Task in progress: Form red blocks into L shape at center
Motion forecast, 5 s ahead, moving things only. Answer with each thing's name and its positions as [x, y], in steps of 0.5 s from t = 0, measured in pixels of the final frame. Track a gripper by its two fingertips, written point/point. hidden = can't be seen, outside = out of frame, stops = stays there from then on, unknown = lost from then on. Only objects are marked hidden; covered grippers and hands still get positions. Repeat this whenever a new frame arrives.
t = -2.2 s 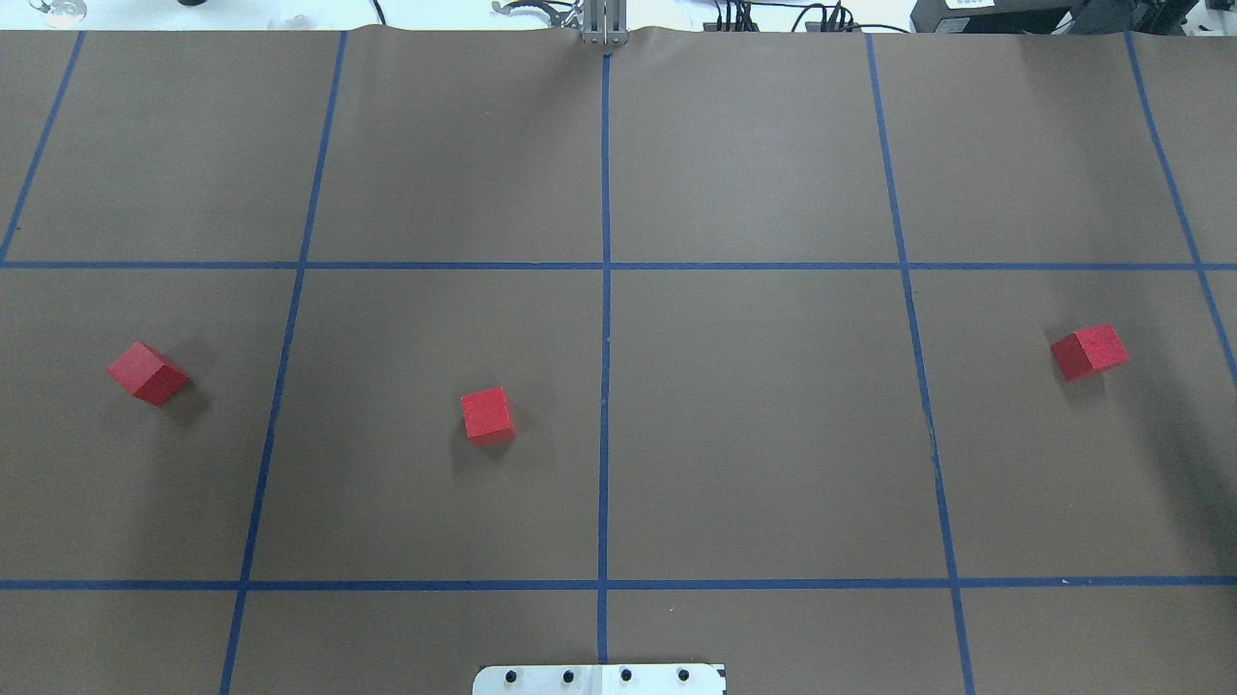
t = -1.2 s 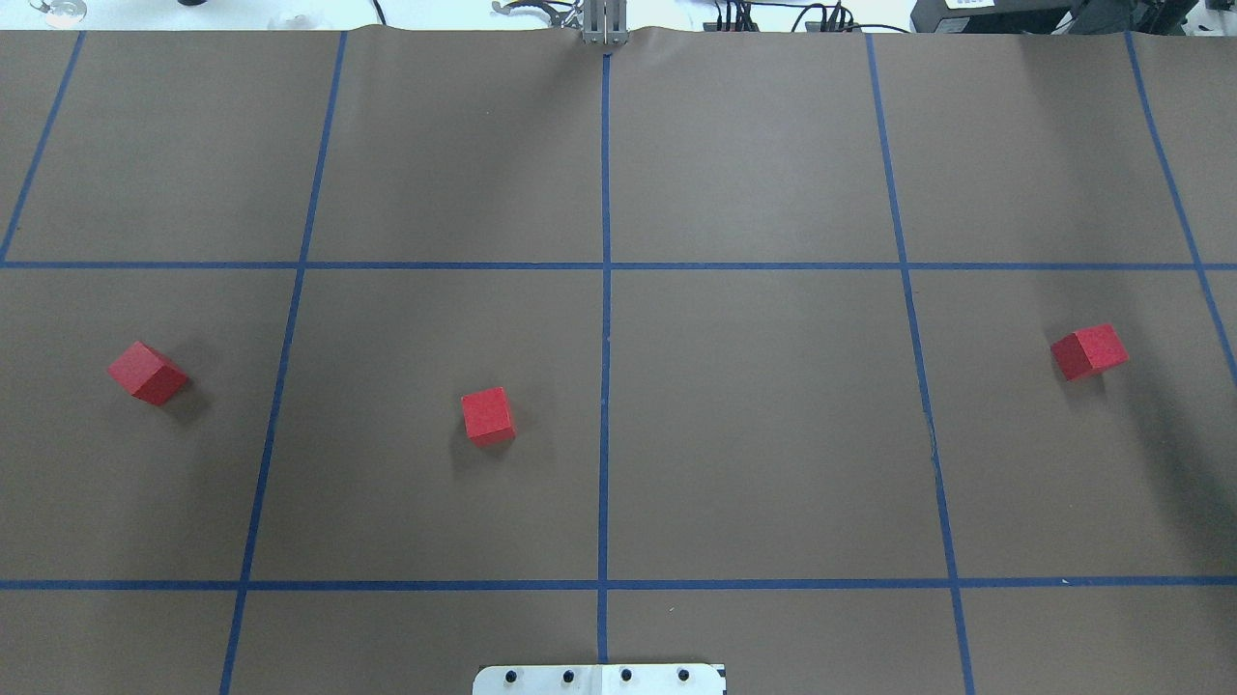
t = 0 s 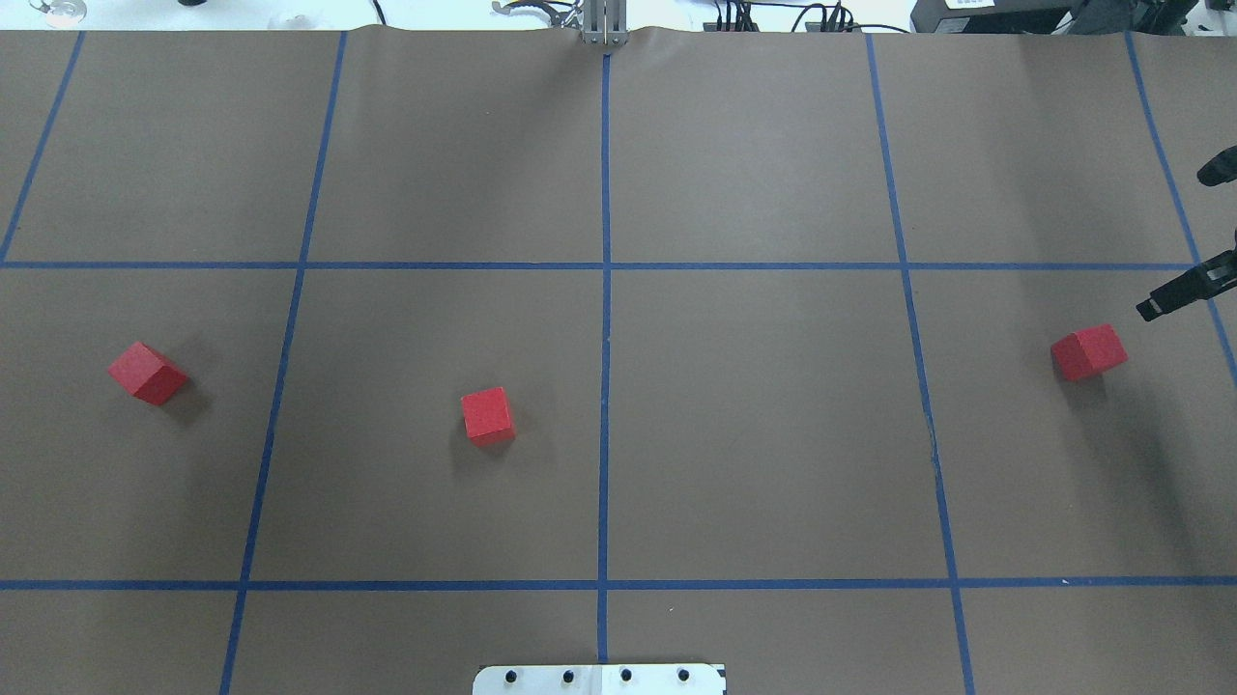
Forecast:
red cube: [1088, 351] [1088, 351] [1088, 351] [1088, 351] [1084, 341] [1015, 327] [859, 325] [704, 323] [636, 343] [607, 369] [605, 369]
robot's right gripper: [1147, 311]/[1204, 287] [1096, 348]/[1156, 328] [1082, 355]/[1142, 336] [1063, 354]/[1120, 335] [1068, 352]/[1101, 341] [1020, 300]/[1058, 291] [830, 290]/[872, 290] [663, 308]/[705, 313] [600, 347]/[642, 350] [591, 367]/[632, 368] [588, 367]/[629, 368]

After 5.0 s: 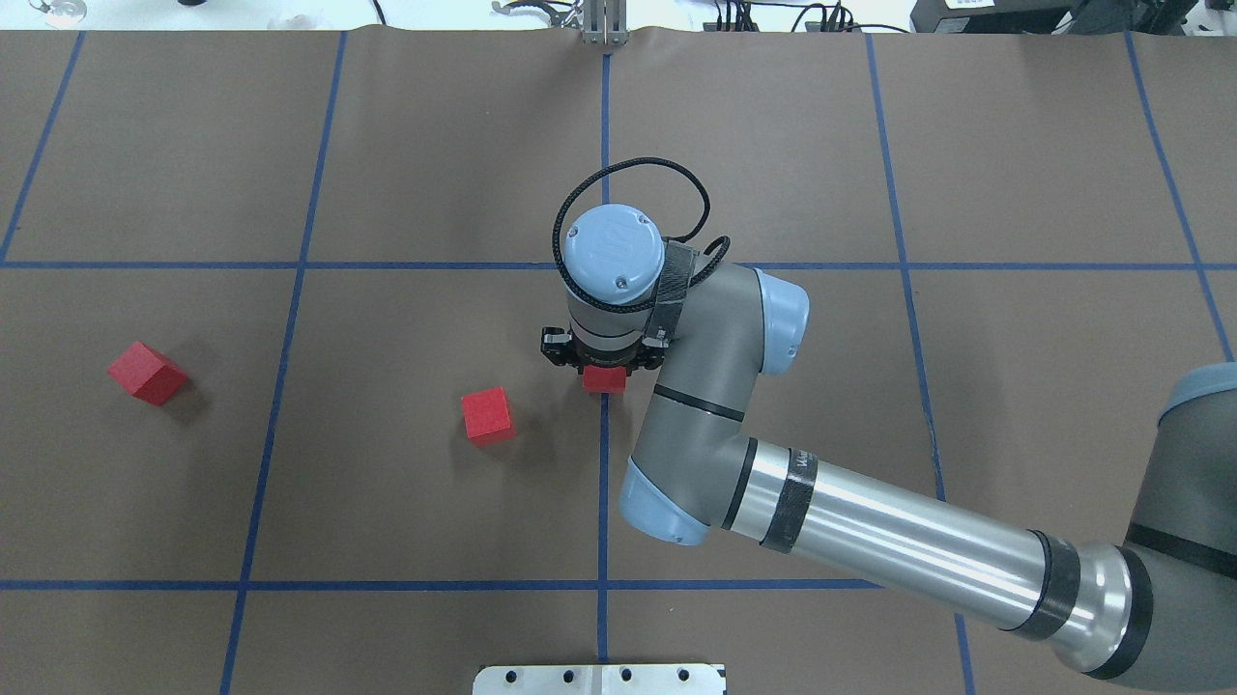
red cube: [487, 415] [487, 415] [487, 415] [487, 415] [487, 415] [489, 411] [503, 386] [518, 360] [559, 309] [616, 275] [626, 296]
robot's left gripper: outside outside [32, 254]/[111, 243] [329, 375]/[408, 354] [461, 424]/[534, 399] [462, 431]/[534, 407] [454, 434]/[522, 412] [477, 411]/[518, 398] [542, 312]/[586, 306] [603, 273]/[645, 272] [608, 305]/[649, 308]
robot's right gripper: [589, 367]/[629, 368] [572, 363]/[640, 364] [642, 300]/[715, 306] [817, 255]/[889, 256] [837, 252]/[909, 252] [838, 253]/[910, 253] [838, 258]/[910, 257] [839, 260]/[911, 259] stops

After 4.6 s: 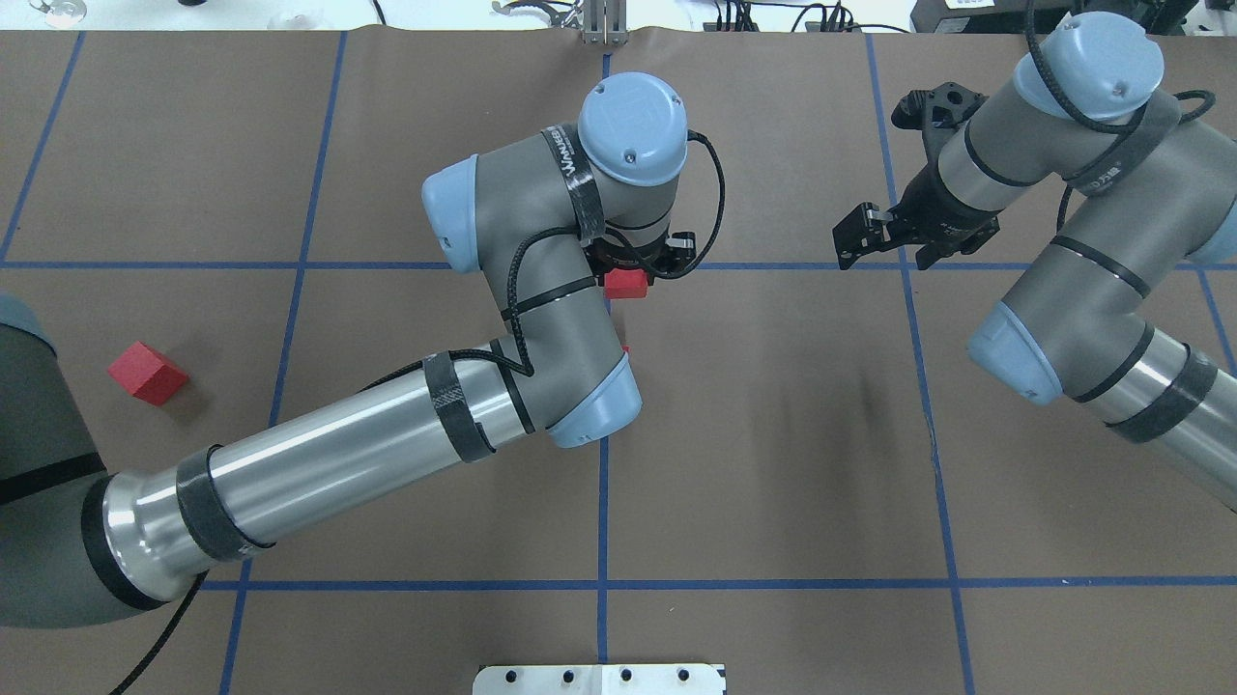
red cube: [624, 274] [626, 301] [621, 309] [615, 314] [611, 318] [610, 319] [607, 322] stops
robot's left gripper: [605, 279]/[648, 279] [608, 307]/[649, 310] [601, 313]/[641, 316] [594, 317]/[635, 320] [590, 319]/[631, 322] [591, 325]/[632, 327] [590, 333]/[630, 335] [591, 337]/[631, 339] [588, 333]/[629, 335] stops

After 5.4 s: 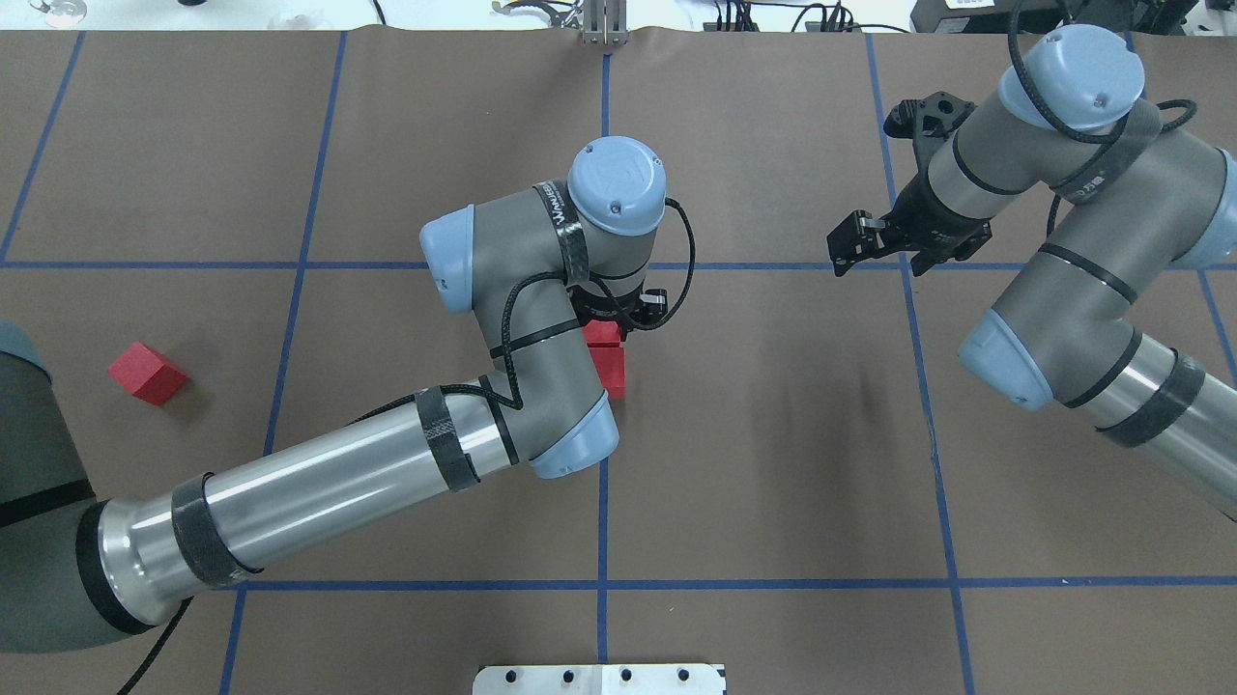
robot's left gripper: [581, 334]/[621, 335] [581, 335]/[621, 336] [582, 337]/[622, 338] [568, 335]/[638, 337] [559, 313]/[631, 312] [403, 290]/[478, 293] [224, 263]/[286, 294] [123, 298]/[173, 341] [106, 326]/[159, 365] [115, 341]/[167, 380] [123, 344]/[173, 381]

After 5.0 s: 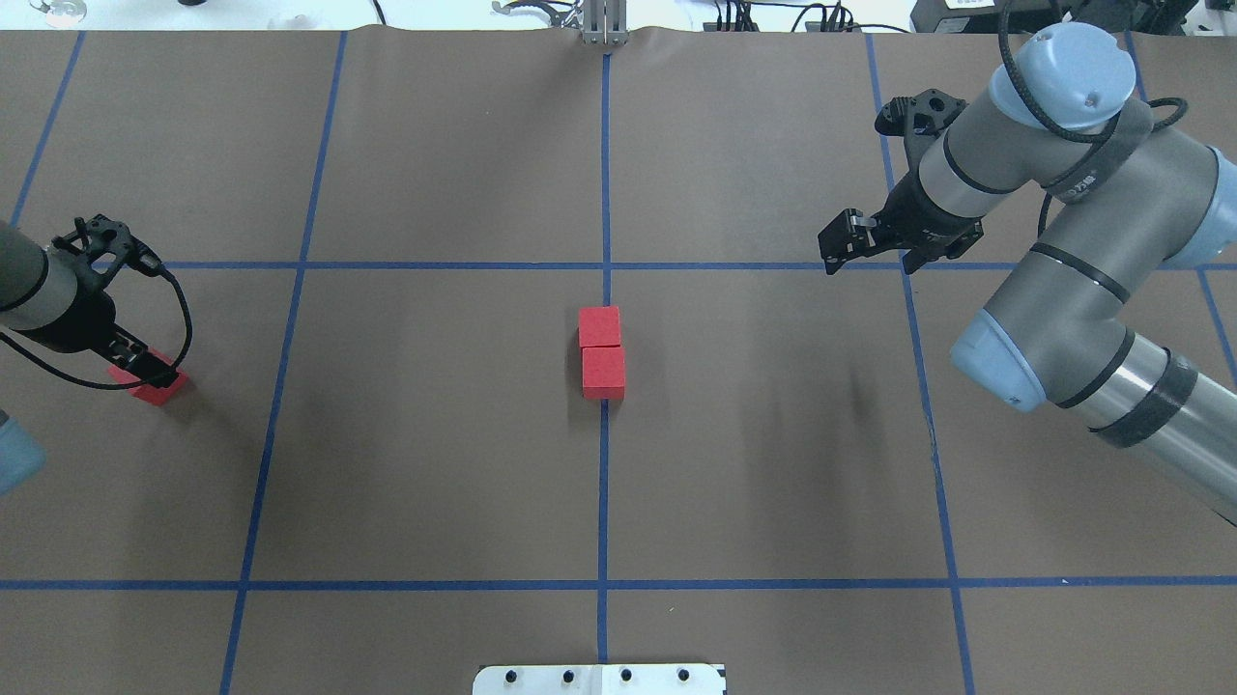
red cube: [147, 373] [149, 376] [171, 341] [199, 303] [360, 312] [495, 310] [538, 303] [541, 303] [544, 307] [549, 312] [552, 317]
robot's left gripper: [123, 344]/[173, 381] [140, 354]/[170, 376] [161, 333]/[191, 355] [183, 283]/[228, 293] [342, 321]/[389, 305] [499, 322]/[527, 290] [529, 318]/[534, 280] [531, 321]/[530, 284] [537, 327]/[536, 290] stops

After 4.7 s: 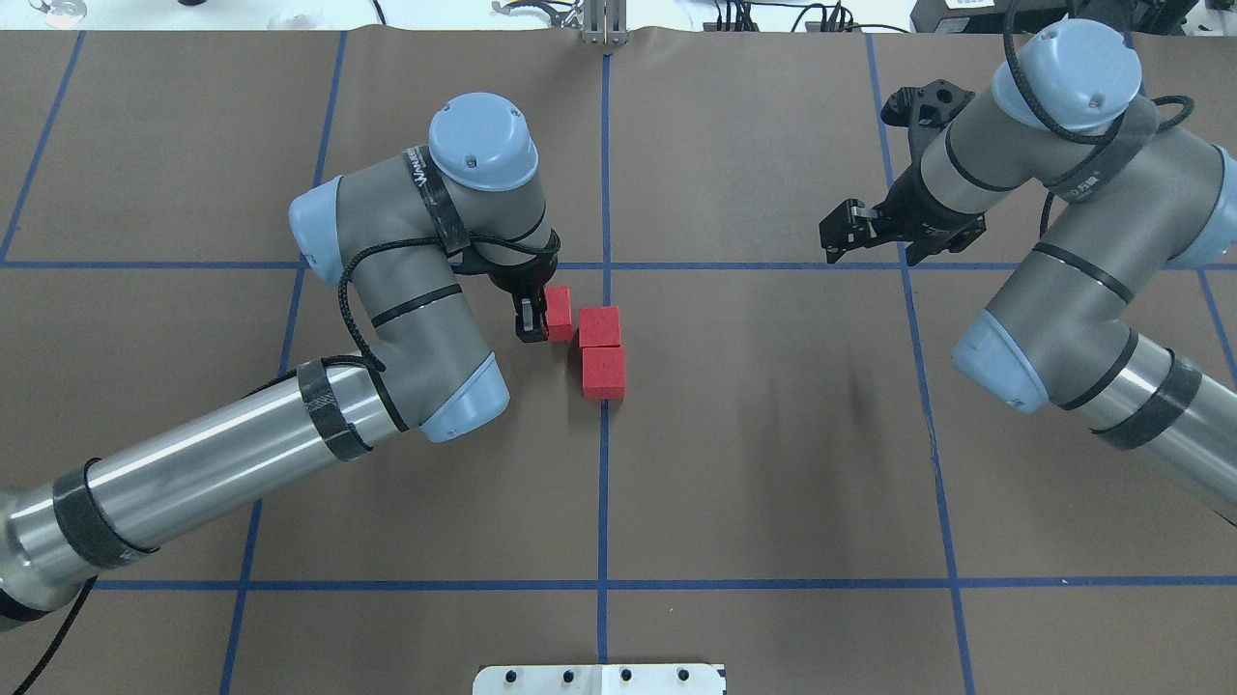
robot's left gripper: [541, 333]/[540, 296] [544, 337]/[542, 299] [546, 343]/[544, 305] [547, 347]/[546, 309] [549, 352]/[547, 308] [547, 362]/[546, 298] [492, 403]/[503, 337] [509, 423]/[521, 358] [515, 418]/[528, 353] [514, 411]/[526, 346] [518, 408]/[530, 343]

